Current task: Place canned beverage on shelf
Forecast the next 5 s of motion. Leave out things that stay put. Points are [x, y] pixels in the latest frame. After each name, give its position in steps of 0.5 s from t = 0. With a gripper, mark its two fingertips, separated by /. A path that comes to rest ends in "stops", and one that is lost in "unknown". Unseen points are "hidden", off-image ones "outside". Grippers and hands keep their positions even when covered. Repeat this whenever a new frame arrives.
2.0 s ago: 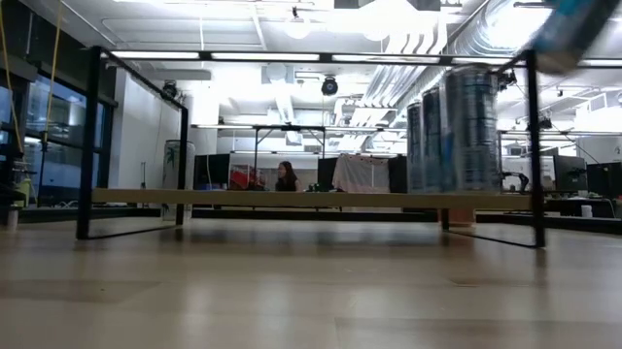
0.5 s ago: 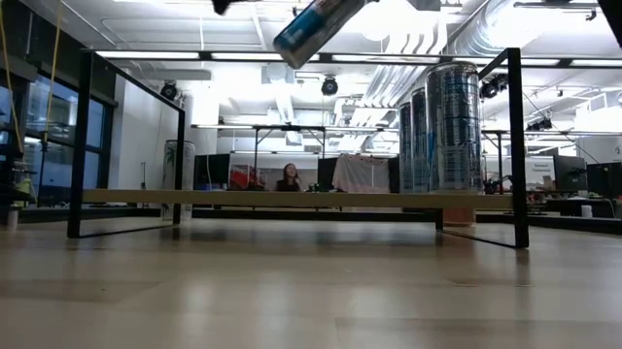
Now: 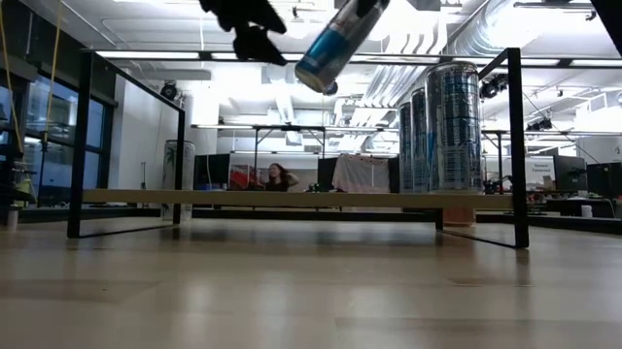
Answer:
blue and silver Red Bull can: [343, 38] [327, 71] [324, 83] [323, 92] [326, 110] [329, 129] [330, 137] [330, 137] [335, 135] stops
robot's left gripper: [283, 64]/[282, 36] [267, 69]/[264, 41] [293, 92]/[293, 70] [312, 101]/[313, 86] [325, 122]/[326, 114] [323, 156]/[325, 152] [325, 156]/[328, 151] [326, 155]/[328, 150] [330, 152]/[332, 147] stops
robot's right gripper: [359, 18]/[356, 34] [346, 52]/[342, 67] [346, 55]/[342, 69] [337, 59]/[335, 73] [342, 75]/[340, 87] [333, 67]/[331, 87] [345, 32]/[348, 52] [363, 60]/[363, 60] [367, 72]/[367, 72] [344, 91]/[344, 91] [341, 84]/[341, 84]

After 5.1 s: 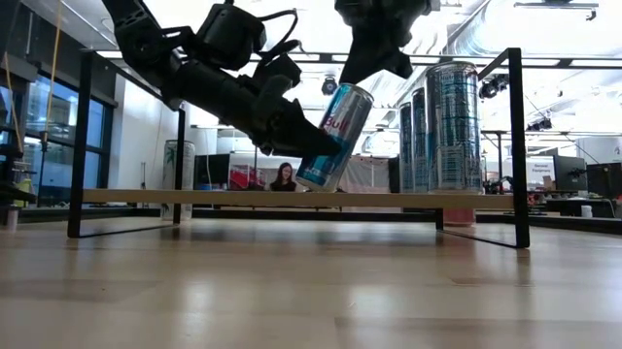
robot's left gripper: [331, 153]/[334, 149] [329, 155]/[334, 151] [324, 143]/[331, 133] [292, 108]/[295, 94] [248, 18]/outside outside stops
robot's right gripper: [341, 88]/[341, 88] [321, 87]/[321, 87] [322, 88]/[322, 88] [321, 60]/[321, 60] [318, 8]/[319, 22] [342, 43]/[331, 69] [334, 67]/[321, 67] [358, 80]/[322, 84] [353, 113]/[314, 114] [343, 114]/[321, 116] [337, 105]/[340, 114]

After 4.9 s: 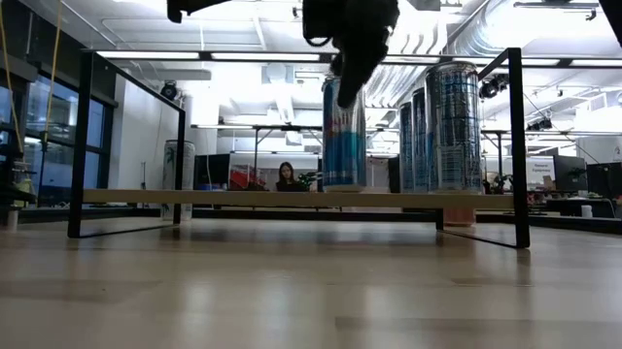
robot's right gripper: [340, 107]/[337, 115] [332, 98]/[353, 110] [332, 98]/[356, 111] [329, 96]/[351, 110] [333, 98]/[351, 110] [332, 95]/[354, 110] [352, 84]/[345, 102] [355, 92]/[337, 104] [350, 91]/[333, 102] [365, 91]/[331, 99] [363, 103]/[334, 107]

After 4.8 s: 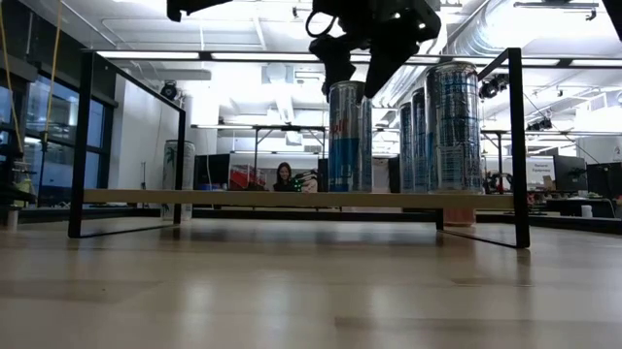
robot's right gripper: [365, 98]/[331, 104] [354, 104]/[339, 110] [339, 100]/[356, 113] [354, 101]/[371, 111] [348, 95]/[363, 106] [346, 94]/[360, 106] [346, 94]/[360, 105] [342, 90]/[362, 106] [352, 93]/[353, 106] [361, 95]/[345, 104] [363, 96]/[337, 101]

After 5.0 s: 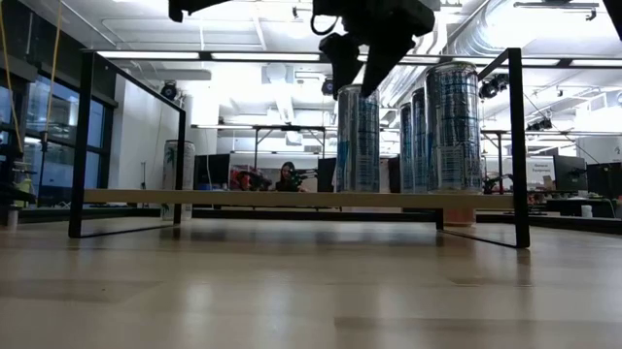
blue and silver Red Bull can: [358, 139] [356, 139] [355, 139] [355, 139] [355, 139] [353, 139] [369, 136] [387, 124] [433, 119] [456, 114] [469, 105]
robot's right gripper: [363, 96]/[337, 101] [339, 89]/[322, 96] [370, 97]/[347, 107] [371, 94]/[342, 104] [364, 103]/[340, 110] [354, 107]/[343, 114] [363, 103]/[368, 112] [385, 75]/[380, 96] [434, 68]/[424, 86] [452, 65]/[439, 83] [450, 26]/[441, 49]

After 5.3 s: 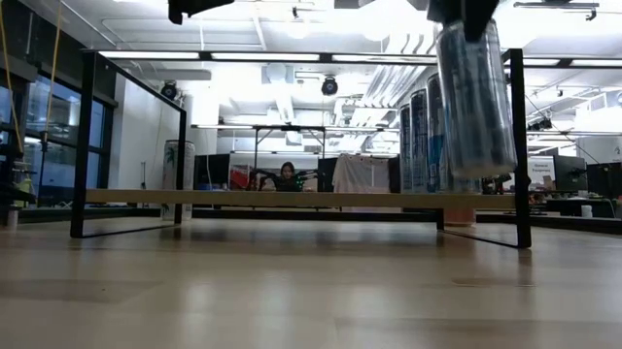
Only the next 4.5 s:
blue and silver Red Bull can: [475, 99] [462, 109] [455, 118] [451, 119] [451, 119] [451, 119] [451, 119] [451, 119] [457, 119] [462, 119]
robot's left gripper: outside outside outside outside outside [258, 10]/outside [340, 32]/[340, 32] [389, 115]/[389, 115] [416, 128]/[416, 128] [428, 109]/[428, 109]
robot's right gripper: [472, 47]/[459, 67] [461, 55]/[451, 73] [456, 59]/[446, 77] [475, 47]/[461, 66] outside/[467, 15] [516, 51]/[516, 53] [495, 62]/[495, 62] [494, 61]/[494, 62] stops

